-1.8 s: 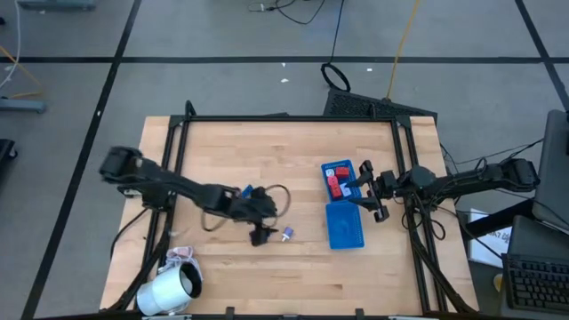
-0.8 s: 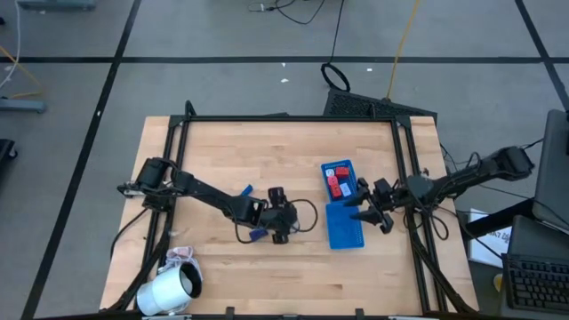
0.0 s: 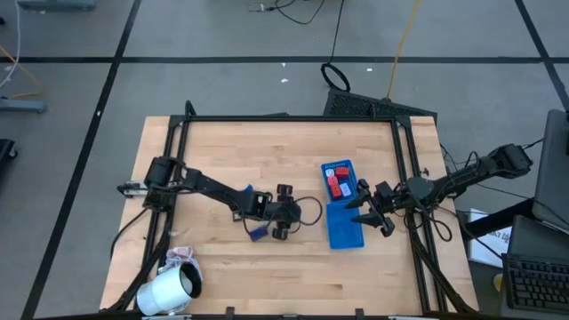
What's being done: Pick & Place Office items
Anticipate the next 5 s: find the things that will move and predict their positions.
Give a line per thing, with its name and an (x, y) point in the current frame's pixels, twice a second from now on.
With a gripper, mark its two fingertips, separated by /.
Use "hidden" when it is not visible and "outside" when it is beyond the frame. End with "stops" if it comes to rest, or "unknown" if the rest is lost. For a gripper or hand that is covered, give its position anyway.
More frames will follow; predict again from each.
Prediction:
robot's left gripper: (297, 206)/(296, 217) (296, 200)/(299, 208) (294, 204)/(298, 217) (290, 205)/(292, 221) (290, 204)/(293, 216) (296, 208)/(298, 215) (313, 210)/(315, 218) (314, 211)/(315, 219) (313, 214)/(314, 222) stops
robot's right gripper: (350, 219)/(344, 208) (350, 219)/(344, 208) (350, 219)/(344, 208) (350, 219)/(344, 208) (350, 219)/(344, 208) (350, 219)/(344, 208) (343, 216)/(340, 205) (324, 219)/(324, 208) (315, 224)/(315, 210) (311, 224)/(310, 213) (311, 227)/(310, 216)

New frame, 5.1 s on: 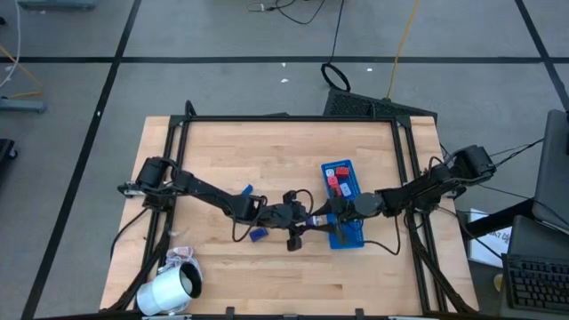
robot's left gripper: (312, 219)/(313, 227) (312, 219)/(313, 227) (312, 219)/(313, 227) (312, 219)/(313, 227) (313, 220)/(314, 229) (315, 218)/(316, 226) (316, 218)/(317, 226) (316, 217)/(317, 225) (315, 216)/(317, 231) (306, 203)/(307, 221) (279, 194)/(279, 214)

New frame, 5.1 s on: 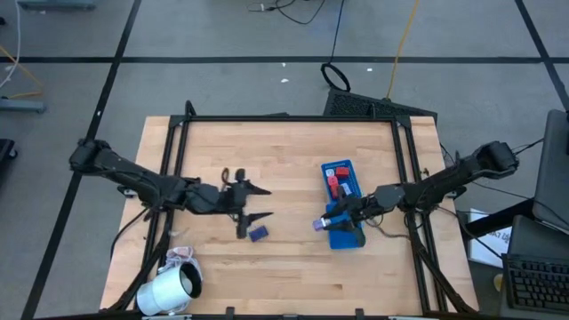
small purple bottle with white cap: (321, 224) (334, 181) hidden hidden (341, 182) stops
robot's left gripper: (273, 193)/(274, 212) (262, 186)/(264, 203) stops
robot's right gripper: (322, 227)/(320, 220) (336, 189)/(338, 182) (352, 177)/(355, 171) (350, 177)/(353, 171) (349, 182)/(352, 176) (345, 185)/(348, 180) (346, 186)/(348, 181) (345, 188)/(349, 179) (347, 185)/(351, 176) (342, 173)/(344, 164) (345, 195)/(343, 186)

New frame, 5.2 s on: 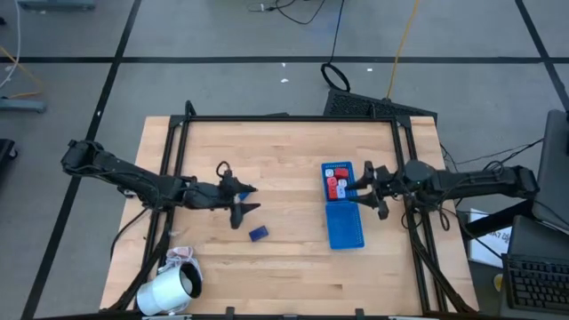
blue utility knife: (242, 196) (242, 196) (242, 196) (242, 196) (242, 196) (250, 196) (277, 198) (306, 205) (310, 208) (315, 210) (318, 212)
robot's left gripper: (258, 190)/(261, 205) (239, 187)/(247, 198) (239, 191)/(247, 202) (239, 192)/(247, 202) (242, 193)/(248, 201) (248, 196)/(250, 199) (278, 195)/(279, 198) (308, 207)/(308, 211) (318, 208)/(318, 213) (317, 211)/(317, 216) (315, 212)/(316, 217)
robot's right gripper: (348, 197)/(346, 188) (351, 200)/(349, 191) (352, 200)/(349, 192) (351, 200)/(349, 192) (351, 200)/(349, 192) (351, 200)/(349, 192) (351, 200)/(348, 192) (347, 198)/(345, 190) (345, 223)/(339, 208) (324, 220)/(319, 202) (322, 218)/(319, 206)

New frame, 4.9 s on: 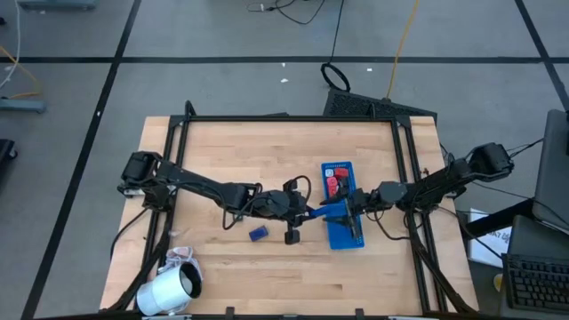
blue utility knife: (318, 212) (318, 213) (318, 211) (326, 211) (339, 219) (344, 222) stops
robot's left gripper: (315, 212)/(316, 217) (315, 212)/(316, 217) (311, 213)/(311, 218) (304, 212)/(304, 218) (298, 210)/(298, 216) (276, 196)/(276, 202) (274, 197)/(274, 201) (274, 197)/(274, 202) (274, 197)/(274, 202) (261, 211)/(262, 215) (237, 209)/(241, 213)
robot's right gripper: (322, 218)/(319, 205) (321, 215)/(319, 209) (323, 215)/(322, 211) (329, 216)/(328, 213) (341, 222)/(339, 218) (343, 222)/(342, 220) (341, 219)/(341, 215) (339, 220)/(338, 213) (336, 228)/(334, 221) stops

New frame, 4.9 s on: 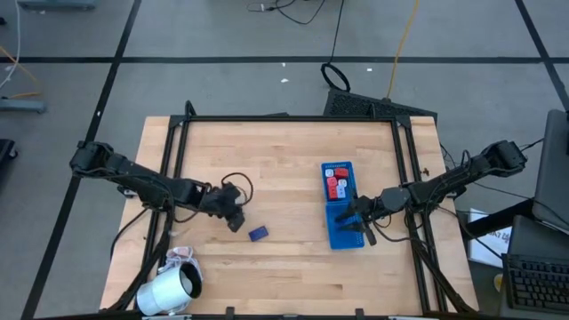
robot's left gripper: (242, 211)/(244, 214) (234, 212)/(247, 217) (241, 207)/(253, 212) (248, 195)/(257, 203) (241, 207)/(251, 211) (245, 202)/(254, 207) (258, 199)/(261, 207) (265, 191)/(266, 199) (261, 181)/(261, 197) (262, 187)/(260, 200) (267, 190)/(266, 201)

